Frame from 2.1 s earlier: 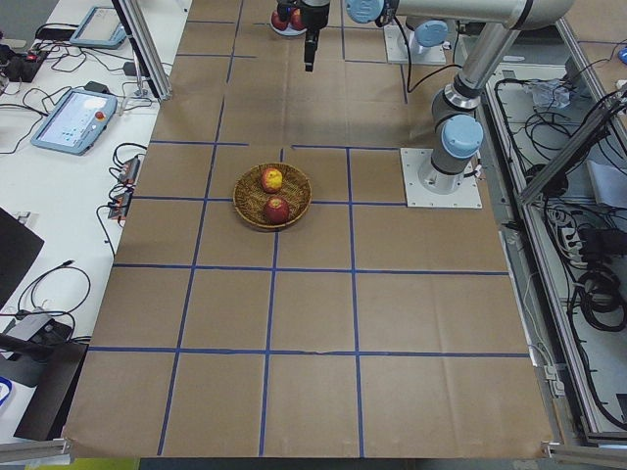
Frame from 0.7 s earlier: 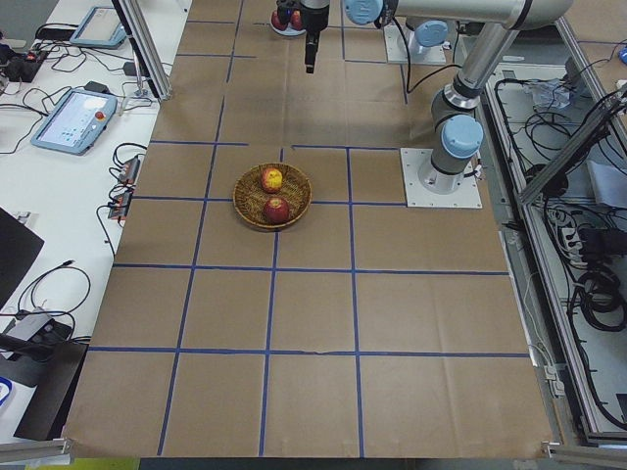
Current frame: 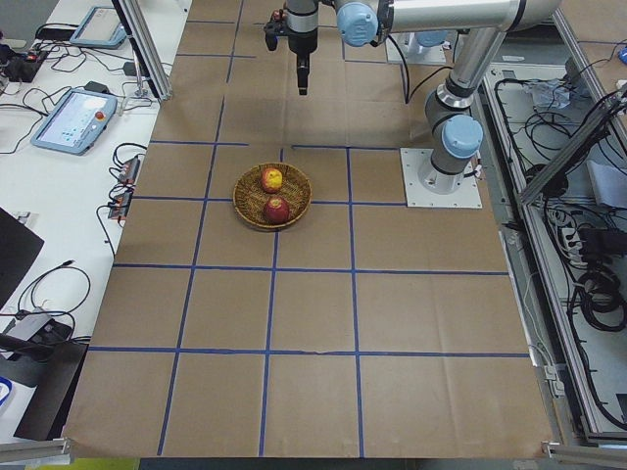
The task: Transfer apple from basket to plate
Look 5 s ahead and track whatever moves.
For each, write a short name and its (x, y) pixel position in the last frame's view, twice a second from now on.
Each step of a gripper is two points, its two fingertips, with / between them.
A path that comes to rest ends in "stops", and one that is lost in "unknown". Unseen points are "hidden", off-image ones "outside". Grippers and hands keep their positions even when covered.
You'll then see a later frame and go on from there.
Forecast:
red-yellow apple: (271, 179) (271, 179) (271, 179) (271, 179) (271, 179) (271, 179) (271, 179) (271, 181) (269, 163) (266, 134) (269, 108)
robot's left gripper: (304, 94)/(305, 73) (289, 118)/(295, 98) (274, 153)/(285, 133) (260, 170)/(275, 152) (264, 177)/(279, 161) (267, 185)/(282, 169) (267, 189)/(283, 172) (269, 194)/(282, 179) (265, 190)/(275, 179) (261, 150)/(267, 139) (268, 107)/(272, 97)

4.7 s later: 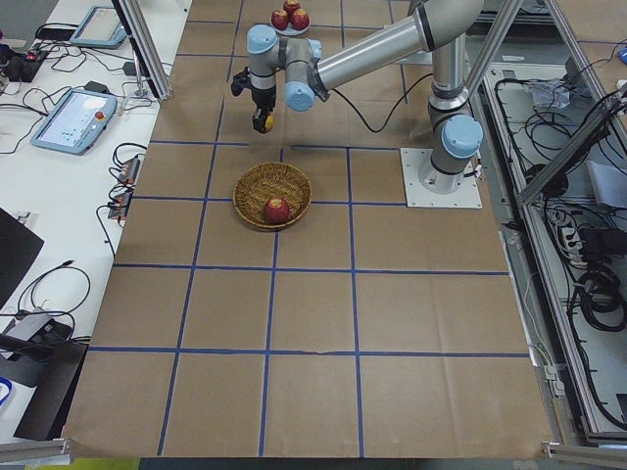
red-yellow apple: (265, 121) (272, 97) (278, 87) (280, 89) stops
robot's left gripper: (264, 129)/(269, 118) (271, 99)/(275, 90) (278, 98)/(282, 89) (284, 101)/(287, 92) (283, 101)/(288, 89) (279, 91)/(285, 77) (279, 76)/(284, 61) (299, 69)/(304, 52) (304, 67)/(308, 49) (305, 76)/(308, 58) (306, 76)/(309, 58)
robot's right gripper: outside outside outside outside outside outside outside outside (293, 18)/(297, 4) (283, 55)/(288, 41) (281, 82)/(285, 67)

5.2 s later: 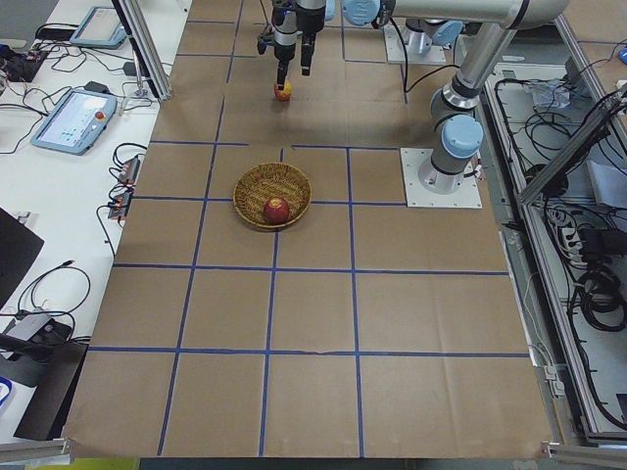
red-yellow apple: (282, 90) (282, 90) (281, 89) (281, 88) (278, 70) hidden hidden hidden hidden hidden hidden
robot's right gripper: (282, 87)/(285, 73) (282, 94)/(285, 80) (279, 97)/(282, 84) (277, 96)/(279, 87) (271, 78)/(274, 69) (274, 30)/(275, 21) outside outside outside (291, 2)/outside (288, 5)/(286, 0)

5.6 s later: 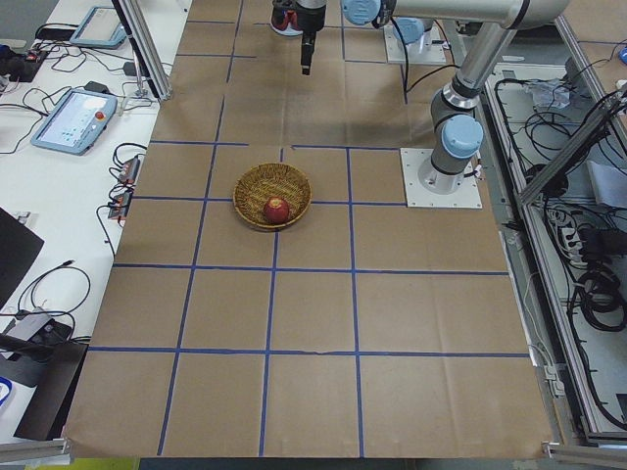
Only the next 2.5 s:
robot's right gripper: (287, 7)/outside outside outside outside outside outside

